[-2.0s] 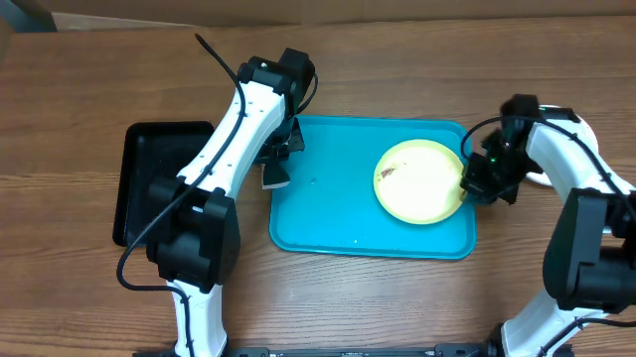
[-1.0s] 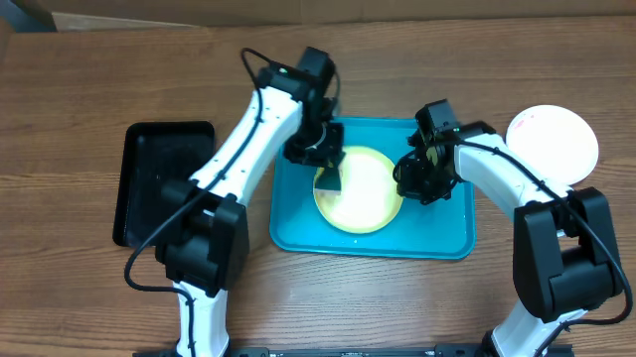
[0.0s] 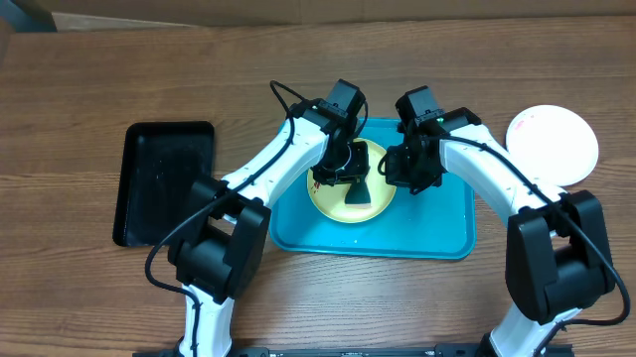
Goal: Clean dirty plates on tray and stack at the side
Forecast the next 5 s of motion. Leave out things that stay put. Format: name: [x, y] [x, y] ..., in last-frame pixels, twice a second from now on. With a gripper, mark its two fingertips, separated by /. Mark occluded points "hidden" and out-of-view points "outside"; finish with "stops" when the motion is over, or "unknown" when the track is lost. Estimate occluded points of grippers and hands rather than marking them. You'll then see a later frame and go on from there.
yellow plate: [352, 180] [354, 184] [357, 187] [357, 187] [355, 188] [346, 185] [352, 187] [351, 189] [332, 186] [320, 183] [320, 183]
green sponge: [358, 193] [353, 191] [348, 188] [346, 187] [344, 193] [316, 189] [342, 159] [342, 198] hidden hidden [208, 173]
robot's left gripper: [355, 180]/[355, 180] [353, 176]/[354, 176] [347, 173]/[347, 173] [339, 172]/[340, 172] [344, 181]/[344, 181] [304, 175]/[305, 175] [340, 145]/[341, 145] [337, 186]/[338, 186] [287, 165]/[287, 165] [256, 138]/[256, 138] [187, 158]/[188, 158]
robot's right gripper: [398, 182]/[398, 182] [395, 186]/[395, 186] [401, 190]/[401, 190] [402, 189]/[402, 189] [401, 189]/[401, 189] [393, 191]/[393, 191] [397, 191]/[397, 191] [397, 190]/[397, 190] [397, 190]/[397, 190] [399, 191]/[399, 191] [378, 188]/[392, 191]

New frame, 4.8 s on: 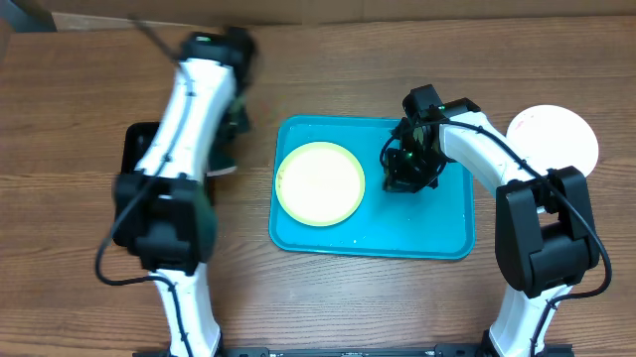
green sponge: [221, 162] [189, 190] [179, 184] [181, 187] [179, 182] [178, 194] [174, 193] [176, 200] stops
black tray: [164, 183] [164, 183] [164, 183] [164, 183] [164, 183] [162, 192] [162, 196] [161, 200] stops
robot's left gripper: [211, 148]/[211, 148] [181, 177]/[181, 177] [169, 171]/[170, 171] [159, 187]/[187, 165] [169, 160]/[170, 160] [177, 193]/[178, 193] [162, 176]/[162, 176] [173, 199]/[173, 199] [143, 164]/[144, 164] [162, 186]/[162, 186] [176, 206]/[176, 206]

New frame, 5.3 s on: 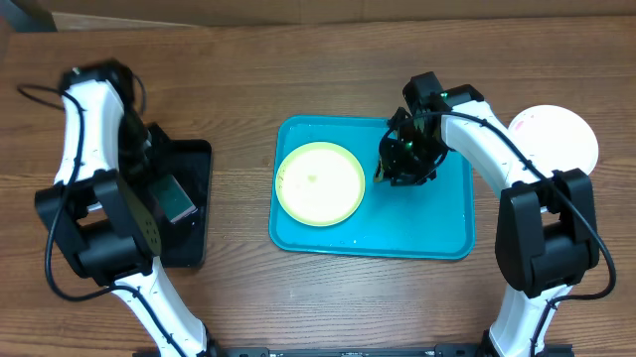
yellow plate: [320, 183] [320, 183] [320, 183] [320, 183] [335, 171] [351, 158] [424, 107] [448, 53] [449, 50] [491, 73] [591, 115]
robot's left gripper: [157, 173]/[158, 172] [126, 163]/[168, 132] stops
robot's right gripper: [375, 180]/[391, 183] [367, 186]/[392, 189] [354, 177]/[381, 178] [361, 183]/[377, 184] [367, 188]/[367, 188] [396, 158]/[396, 158] [479, 101]/[479, 101] [495, 54]/[495, 54] [470, 57]/[470, 57] [567, 90]/[568, 90] [619, 158]/[619, 158]

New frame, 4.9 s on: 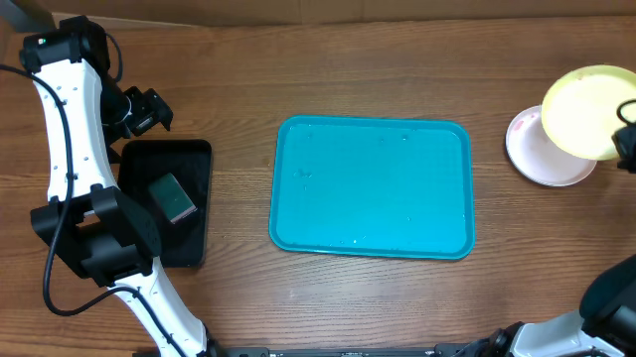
yellow plate: [593, 112] [580, 125] [550, 144] stops
robot's right gripper: [624, 154]/[624, 155] [600, 165]/[600, 165] [566, 164]/[576, 182] [570, 147]/[594, 193] [524, 181]/[558, 225] [460, 239]/[503, 277] [460, 240]/[503, 279] [462, 217]/[502, 248] [450, 195]/[488, 200] [446, 202]/[489, 190] [461, 200]/[507, 190]

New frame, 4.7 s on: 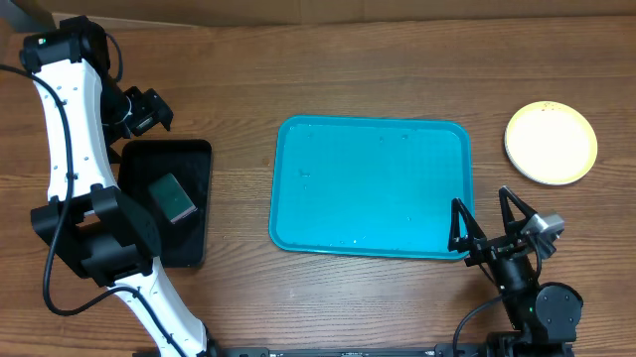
robot's left gripper: [127, 162]/[168, 130] [127, 162]/[168, 130] [127, 162]/[168, 130] [127, 162]/[168, 130] [127, 162]/[168, 130] [132, 167]/[175, 137] [176, 143]/[223, 123] [159, 146]/[211, 121] [161, 191]/[212, 169] [183, 197]/[235, 194] [186, 198]/[237, 199]
robot's right gripper: [455, 200]/[500, 189] [459, 201]/[509, 191] [464, 202]/[515, 199] stops

